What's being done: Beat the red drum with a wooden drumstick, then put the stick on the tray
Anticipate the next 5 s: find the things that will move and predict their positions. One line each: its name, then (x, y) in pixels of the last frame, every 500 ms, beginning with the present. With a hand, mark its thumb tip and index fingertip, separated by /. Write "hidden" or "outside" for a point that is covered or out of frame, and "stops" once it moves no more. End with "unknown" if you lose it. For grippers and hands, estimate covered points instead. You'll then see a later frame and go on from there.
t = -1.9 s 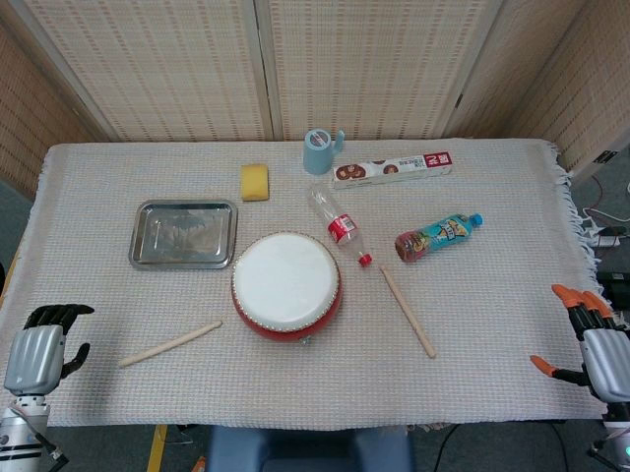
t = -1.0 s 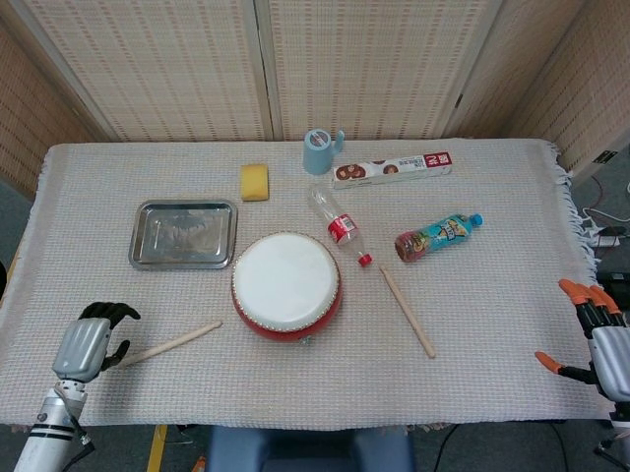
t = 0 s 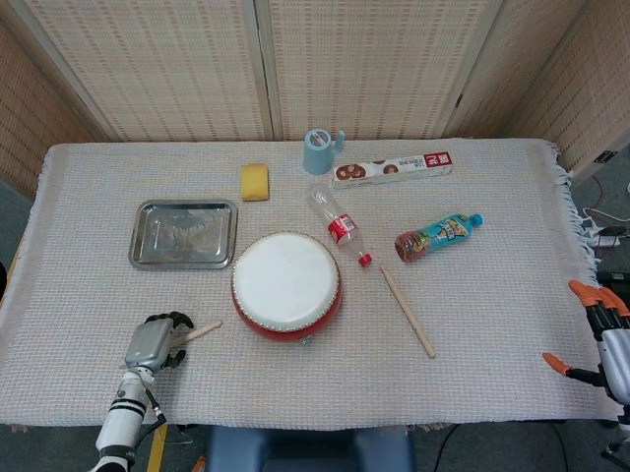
wooden drumstick: (170, 344) (170, 344) (170, 345) (173, 337) (171, 328) (160, 312) (156, 304) (154, 297) (154, 289) (150, 285) (142, 286)
left robot hand: (184, 351)/(192, 326) (187, 349)/(193, 327) (187, 348)/(193, 330) (186, 344)/(195, 334) (182, 335)/(189, 326) (170, 317)/(172, 306) (157, 308)/(155, 297) (155, 300)/(155, 289) (155, 296)/(162, 288) (151, 294)/(163, 287) (145, 294)/(160, 288)
right robot hand: (543, 354)/(570, 282) (545, 354)/(572, 282) (547, 355)/(573, 282) (547, 355)/(574, 283) (546, 355)/(573, 283) (545, 355)/(573, 283) (546, 356)/(574, 283) (557, 348)/(589, 274) stops

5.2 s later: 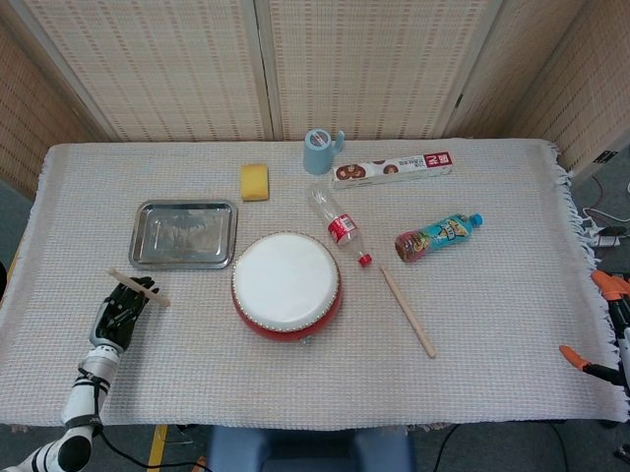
wooden drumstick: (139, 287) (133, 295) (128, 314) (145, 301) (160, 295) (162, 297) (161, 297) (158, 295) (157, 295) (155, 294) (148, 291)
left robot hand: (143, 294)/(159, 289) (143, 296)/(161, 290) (147, 302)/(165, 295) (162, 286)/(178, 283) (177, 279)/(192, 278) (182, 281)/(194, 283) (186, 278)/(193, 292) (191, 281)/(187, 298) (193, 284)/(179, 303) (185, 280)/(171, 306) (171, 274)/(159, 304)

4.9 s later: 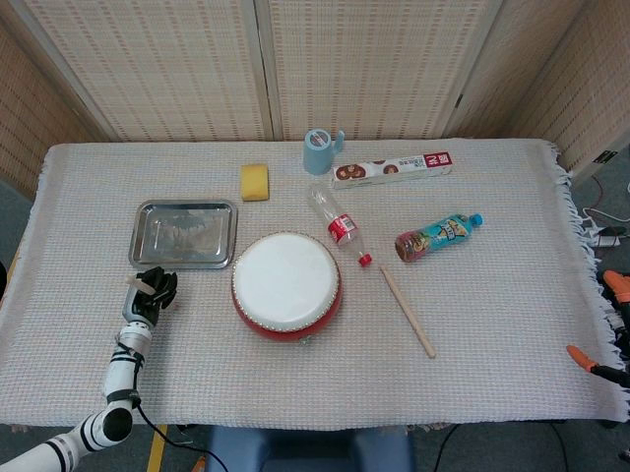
wooden drumstick: (153, 292) (132, 285) (137, 286) (167, 269) (194, 264) (206, 262) (207, 262) (211, 255) (217, 254) (221, 249) (229, 257)
left robot hand: (175, 275)/(164, 306) (156, 269)/(138, 297) (156, 269)/(134, 297) (186, 250)/(171, 279) (211, 245)/(202, 272) (224, 245)/(217, 270) (226, 246)/(219, 270) (227, 239)/(221, 265) (231, 241)/(225, 265) (236, 241)/(229, 262) (243, 249)/(234, 269)
right robot hand: (567, 346)/(604, 272) (568, 342)/(606, 267) (555, 337)/(589, 262) (555, 336)/(590, 259) (546, 338)/(576, 261) (542, 340)/(569, 262) (543, 340)/(570, 263) stops

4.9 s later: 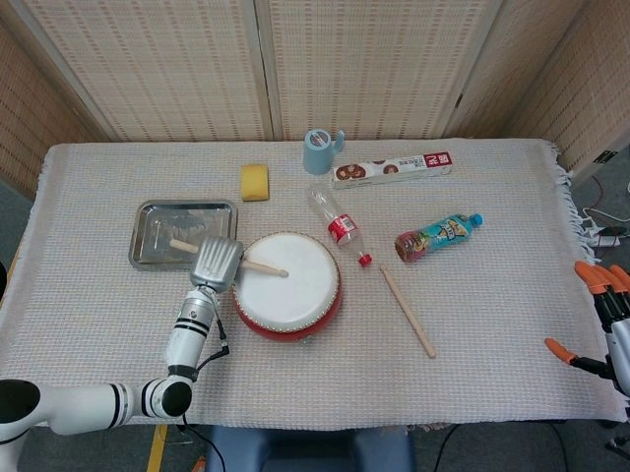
wooden drumstick: (228, 259) (233, 250) (231, 254) (232, 256) (230, 254) (227, 251) (201, 240) (181, 233) (179, 228) (186, 233) (188, 235)
left robot hand: (242, 251)/(233, 270) (247, 242)/(237, 265) (245, 247)/(235, 266) (246, 249)/(236, 268) (244, 247)/(234, 267) (241, 243)/(231, 265) (214, 232)/(205, 254) (194, 223)/(185, 244) (187, 232)/(191, 226) (182, 242)/(188, 194) (180, 236)/(180, 179)

